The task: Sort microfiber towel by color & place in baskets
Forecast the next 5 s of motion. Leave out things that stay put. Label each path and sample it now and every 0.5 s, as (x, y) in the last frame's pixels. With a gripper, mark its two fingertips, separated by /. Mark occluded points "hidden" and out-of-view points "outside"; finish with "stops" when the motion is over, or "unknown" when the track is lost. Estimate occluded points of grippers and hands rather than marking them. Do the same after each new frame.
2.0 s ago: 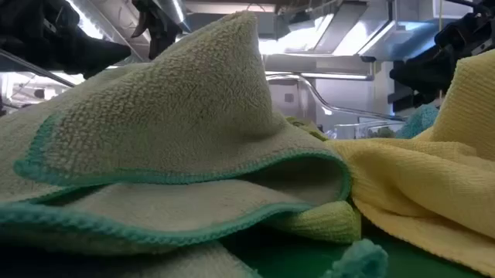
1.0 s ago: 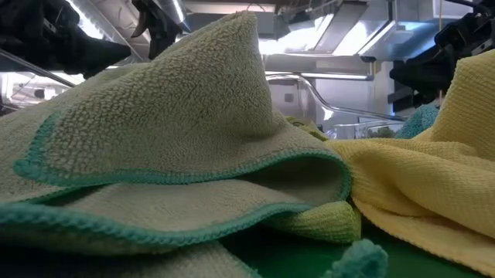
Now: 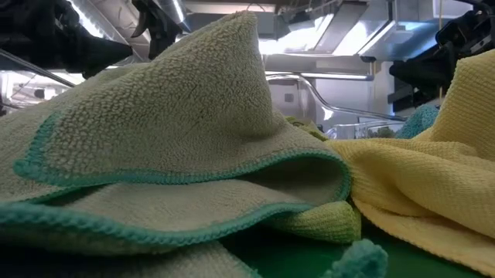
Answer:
robot's left gripper: (133, 51)/(133, 50) (134, 60)/(134, 51) (121, 46)/(126, 35) (117, 45)/(126, 37) (126, 55)/(137, 49) (125, 99)/(137, 94) (118, 125)/(130, 121) (109, 137)/(120, 138) (115, 144)/(126, 145) (121, 146)/(123, 146) (149, 95)/(149, 94)

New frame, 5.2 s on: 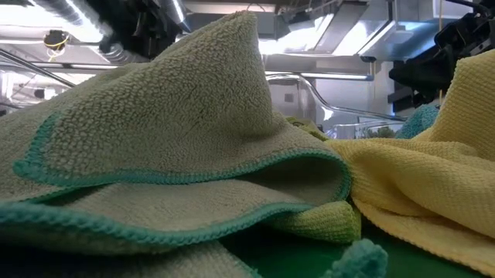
clear plastic basket: (31, 100) (31, 100) (31, 100) (31, 100) (31, 100) (31, 100) (31, 100) (31, 100) (31, 100) (31, 100) (39, 80)
robot's left gripper: (159, 59)/(159, 59) outside (196, 39)/(196, 39) (211, 109)/(211, 109) (211, 121)/(212, 120) (207, 120)/(216, 115) (200, 77)/(208, 68) (130, 73)/(138, 67) (90, 89)/(98, 86) (66, 133)/(73, 134) (69, 156)/(78, 158)

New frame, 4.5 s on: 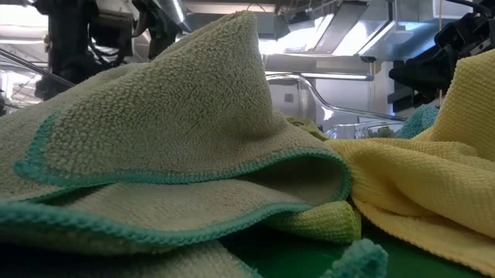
clear plastic basket: (31, 100) (39, 80) (46, 59) (44, 64) (36, 95) (35, 104) stops
light blue towel: hidden hidden hidden hidden hidden (114, 93) (125, 73) (141, 39) (136, 29) (113, 26) (82, 27)
robot's left gripper: (66, 133)/(73, 134) (69, 156)/(78, 158) (74, 165)/(83, 169) (80, 165)/(81, 166) (94, 145)/(94, 145) (117, 92)/(117, 92) (143, 19)/(143, 19) outside outside outside outside

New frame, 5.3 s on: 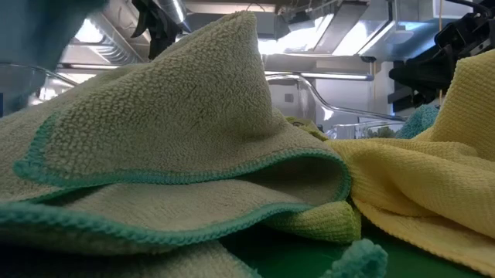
light blue towel: (32, 40) (69, 63) (40, 87) (32, 94) (31, 97) stops
robot's left gripper: outside outside (58, 66)/(58, 66) (47, 81)/(48, 80) (33, 80)/(37, 75) outside outside outside outside outside outside

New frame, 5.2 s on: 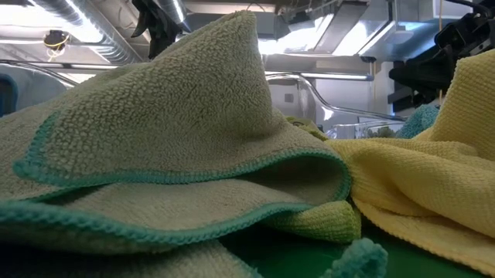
blue towel with teal edging: hidden hidden hidden hidden (14, 46) (61, 34) (103, 22) (98, 28) (72, 51) (37, 72) (60, 67)
robot's left gripper: outside outside outside outside outside outside outside outside outside outside (115, 34)/(115, 34)

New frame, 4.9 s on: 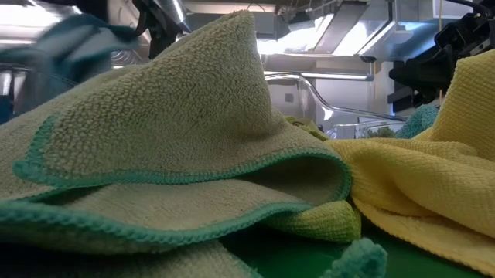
blue towel with teal edging: (63, 65) (46, 78) (26, 101) stops
robot's left gripper: (105, 30)/(105, 30) (80, 44)/(80, 44) (49, 112)/(49, 112) (42, 118)/(48, 116) (47, 89)/(54, 82) (66, 48)/(68, 35) (94, 21)/(96, 3) (95, 21)/(97, 4) (99, 23)/(101, 6) stops
robot's right gripper: (391, 70)/(390, 70) (391, 70)/(390, 70) (391, 70)/(390, 70) (391, 66)/(390, 66) (392, 59)/(390, 62) (419, 30)/(400, 49) (440, 16)/(419, 39) (483, 40)/(456, 69) (489, 109)/(470, 128) outside/(484, 145) outside

